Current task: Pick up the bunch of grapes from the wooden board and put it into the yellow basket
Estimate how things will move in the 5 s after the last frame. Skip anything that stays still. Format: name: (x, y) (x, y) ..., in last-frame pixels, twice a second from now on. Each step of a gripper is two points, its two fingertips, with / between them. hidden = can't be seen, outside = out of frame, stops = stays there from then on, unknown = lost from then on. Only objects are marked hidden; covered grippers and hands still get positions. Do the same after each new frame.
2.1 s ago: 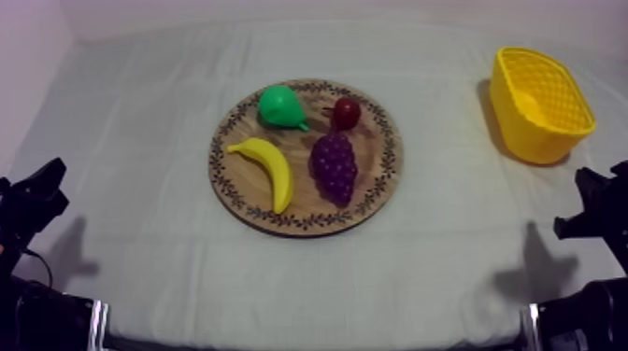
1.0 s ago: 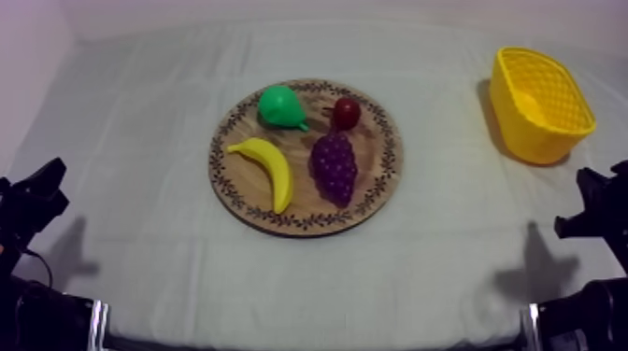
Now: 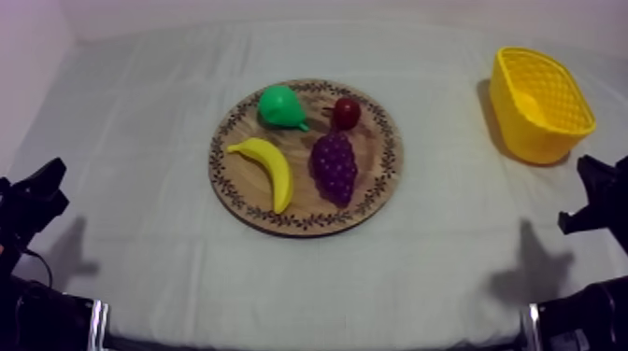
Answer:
purple bunch of grapes: (335, 168) (335, 168) (335, 168) (335, 168) (335, 168) (335, 168) (335, 168) (335, 168) (335, 168) (348, 149) (364, 125)
robot's right gripper: (587, 167)/(588, 167) (579, 92)/(580, 92) outside outside outside (346, 52)/(347, 52) (310, 73)/(387, 52) (308, 116)/(380, 92) (307, 156)/(370, 132) (307, 173)/(365, 151) (316, 160)/(356, 145)

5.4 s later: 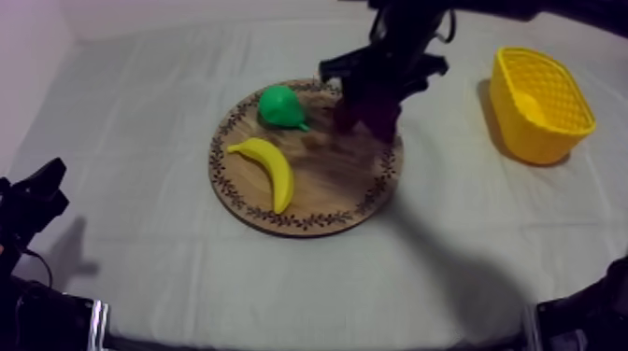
purple bunch of grapes: (377, 106) (488, 21) (568, 24) (560, 78) (538, 109) stops
robot's right gripper: (349, 105)/(392, 92) (459, 10)/(501, 4) (548, 12)/(583, 10) (542, 66)/(575, 67) (523, 82)/(565, 85) (526, 64)/(575, 65) (573, 44)/(609, 46) (586, 98)/(612, 95) (590, 150)/(594, 150) (594, 161)/(594, 161) (588, 181)/(590, 182)

